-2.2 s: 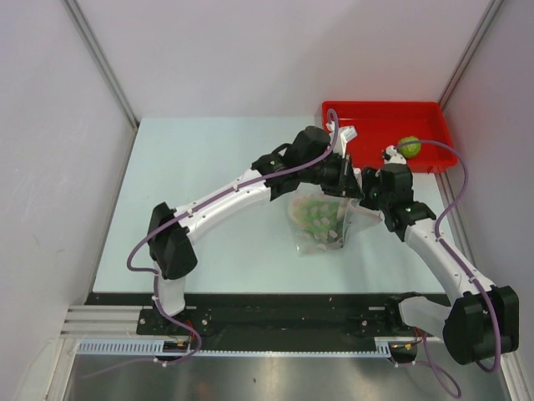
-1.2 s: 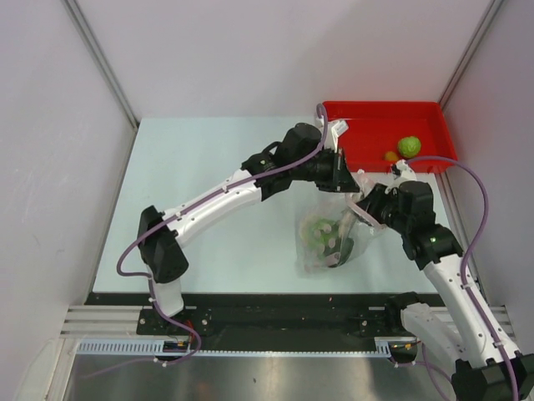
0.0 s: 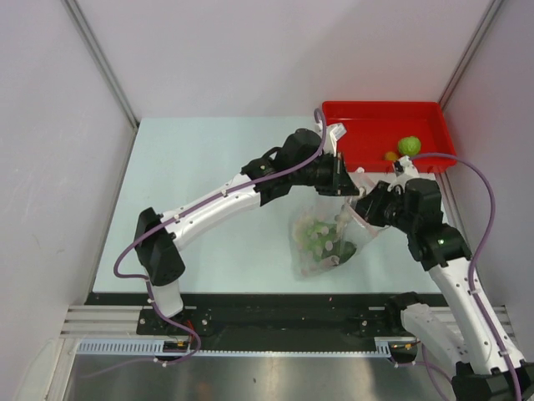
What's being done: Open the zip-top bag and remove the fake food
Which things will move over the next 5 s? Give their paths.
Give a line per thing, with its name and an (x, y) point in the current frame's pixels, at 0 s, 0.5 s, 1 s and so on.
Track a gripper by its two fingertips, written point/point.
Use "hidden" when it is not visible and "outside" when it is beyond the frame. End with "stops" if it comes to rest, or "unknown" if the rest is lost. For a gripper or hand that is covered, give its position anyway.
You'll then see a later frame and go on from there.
clear zip-top bag with pink dots: (334, 228) (335, 230) (337, 228) (337, 229) (339, 230) (339, 229) (339, 229) (338, 229) (337, 231) (339, 237) (340, 241)
grey toy fish: (347, 220) (380, 175) (407, 128) (403, 116) (385, 140) (380, 140) (377, 147) stops
dark green toy avocado: (342, 253) (347, 249) (348, 251) (347, 254) (345, 256) (344, 255) (345, 256) (345, 256) (346, 255) (346, 262) (345, 266)
small round green toy cabbage: (409, 147) (409, 147) (409, 147) (409, 147) (409, 147) (427, 149) hidden hidden (429, 151) stops
robot's left gripper: (358, 192)/(358, 192) (355, 193)/(355, 193) (353, 197)/(353, 197) (353, 203)/(353, 203) (355, 204)/(355, 204) (358, 199)/(358, 199) (358, 202)/(358, 202) (361, 200)/(361, 200) (367, 202)/(367, 202) (374, 207)/(374, 207) (374, 214)/(374, 214)
robot's right gripper: (351, 206)/(353, 206) (377, 168)/(382, 169) (423, 110)/(427, 115) (417, 101)/(419, 107) (394, 132)/(397, 141) (392, 129)/(403, 150) (372, 170)/(393, 187) (375, 198)/(377, 199) (353, 220)/(355, 221) (352, 246)/(358, 250) (352, 252)/(364, 261)

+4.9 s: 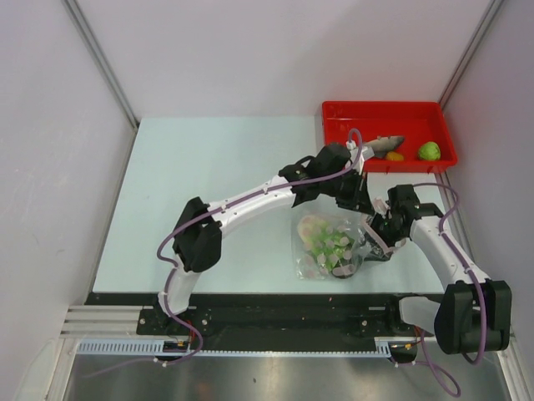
dark green toy avocado: (346, 266) (341, 267) (342, 265) (360, 247) (375, 216) (384, 153) (385, 145) (390, 150) (386, 159) stops
small orange toy fruit: (395, 156) (395, 156) (395, 156) (395, 156) (395, 156) (395, 156) (395, 156) (397, 157) (406, 159) hidden (410, 160)
robot's left gripper: (374, 213)/(374, 213) (376, 220)/(376, 220) (373, 226)/(373, 226) (367, 229)/(367, 229) (361, 219)/(361, 219) (358, 221)/(358, 221) (355, 223)/(355, 223) (355, 224)/(355, 224) (354, 224)/(354, 224) (354, 224)/(354, 224) (356, 220)/(356, 220)
robot's right gripper: (352, 249)/(365, 258) (342, 255)/(356, 268) (343, 258)/(348, 263) (361, 238)/(367, 243) (384, 205)/(391, 210) (390, 137)/(398, 142) (393, 135)/(399, 140) (397, 140)/(405, 149) (390, 154)/(404, 167) (367, 189)/(386, 200) (365, 229)/(373, 233)

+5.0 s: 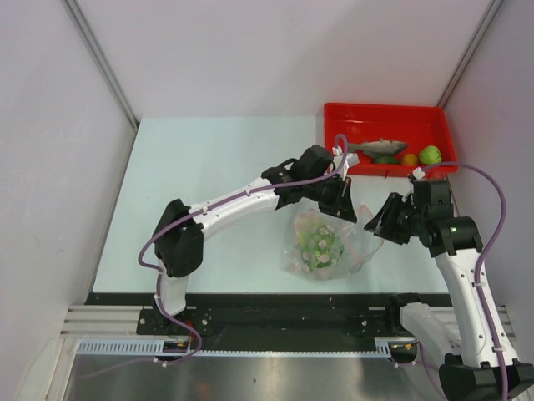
clear zip-top bag with pink dots: (331, 242) (330, 242) (328, 243) (326, 243) (328, 248) (352, 238) (358, 227) (357, 219) (357, 216) stops
leafy toy lettuce: (319, 241) (318, 241) (316, 241) (315, 242) (321, 246) (344, 239) (355, 231) (351, 222) (350, 219) (351, 217) (353, 215)
robot's left gripper: (356, 220)/(356, 220) (359, 222)/(359, 222) (362, 221)/(362, 221) (363, 225)/(363, 225) (356, 226)/(356, 226) (347, 210)/(347, 210) (339, 205)/(348, 208) (294, 221)/(313, 243) (308, 230)/(324, 256) (325, 235)/(336, 253) (324, 236)/(324, 236)
robot's right gripper: (367, 227)/(375, 231) (346, 239)/(354, 245) (333, 239)/(347, 254) (327, 240)/(334, 251) (333, 245)/(333, 245) (345, 218)/(345, 218) (351, 215)/(351, 215) (357, 203)/(357, 203) (356, 198)/(356, 198) (358, 197)/(358, 197) (361, 203)/(361, 203)

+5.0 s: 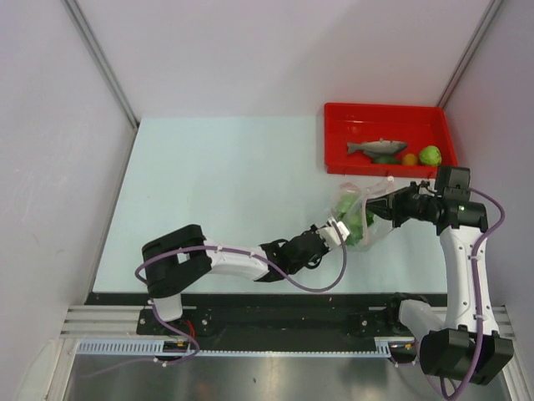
clear zip-top bag with pink dots: (360, 214) (354, 215) (353, 213) (354, 219) (352, 228) (340, 241) (338, 250) (336, 255) stops
leafy toy lettuce: (353, 215) (350, 215) (352, 216) (352, 224) (350, 232) (343, 244) (341, 251) (341, 256) (341, 257) (343, 259) (346, 260)
robot's left gripper: (324, 236)/(324, 236) (312, 231)/(312, 231) (324, 242)/(324, 242) (324, 247)/(327, 251) (318, 250)/(323, 274) (323, 192)/(340, 208) (341, 208)/(359, 223) (347, 223)/(362, 237) (355, 228)/(362, 234) (357, 231)/(357, 231) (353, 226)/(353, 226)
robot's right gripper: (361, 203)/(361, 203) (366, 195)/(366, 195) (357, 197)/(357, 197) (364, 198)/(364, 198) (353, 218)/(353, 218) (348, 235)/(348, 235) (349, 247)/(349, 247) (349, 250)/(349, 250) (349, 250)/(349, 250) (358, 255)/(369, 264) (355, 248)/(366, 256)

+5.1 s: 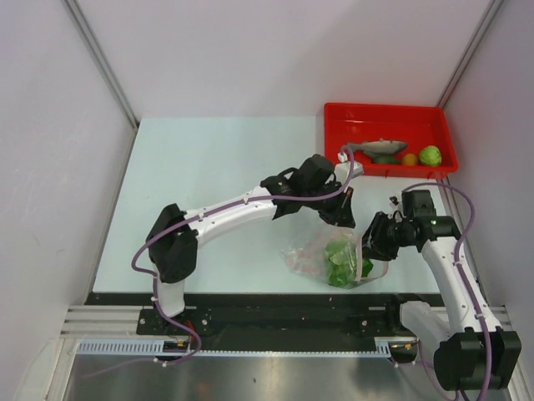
clear zip-top bag with pink dots: (335, 257) (331, 253) (323, 250) (320, 245) (315, 241) (311, 234) (310, 233) (313, 236) (315, 229) (318, 230) (314, 240)
leafy toy lettuce: (346, 261) (345, 255) (335, 252) (333, 246) (327, 242) (321, 238) (321, 237) (324, 240) (334, 234) (351, 232) (363, 229)
robot's left gripper: (354, 226)/(354, 226) (331, 218)/(331, 218) (321, 232)/(321, 232) (315, 227)/(315, 227) (313, 226)/(313, 226) (297, 211)/(308, 213) (289, 185)/(311, 185) (298, 201)/(310, 201) (283, 200)/(283, 200) (272, 207)/(272, 207) (255, 209)/(255, 209)
robot's right gripper: (354, 249)/(362, 254) (346, 241)/(360, 250) (333, 248)/(348, 255) (338, 236)/(347, 240) (328, 236)/(345, 242) (325, 236)/(325, 236) (328, 237)/(328, 237) (329, 239)/(329, 239) (339, 238)/(339, 238) (366, 236)/(366, 236) (378, 242)/(378, 242)

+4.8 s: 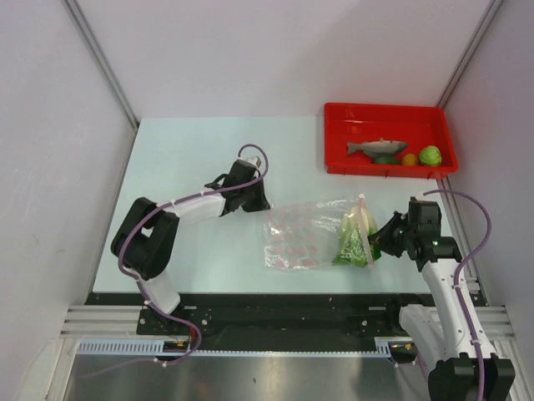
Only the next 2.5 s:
clear zip-top bag with pink dots: (317, 234) (310, 251) (315, 258) (317, 246) stops
leafy toy lettuce: (357, 238) (372, 213) (380, 164) (364, 129) (353, 133) (349, 140)
robot's left gripper: (267, 206)/(267, 206) (253, 212)/(253, 212) (286, 208)/(286, 208) (282, 192)/(290, 191) (262, 176)/(286, 178) (276, 210)/(296, 226)
robot's right gripper: (370, 240)/(370, 240) (382, 235)/(382, 235) (389, 161)/(389, 161) (371, 109)/(371, 109) (350, 132)/(358, 137) (354, 135)/(378, 147)

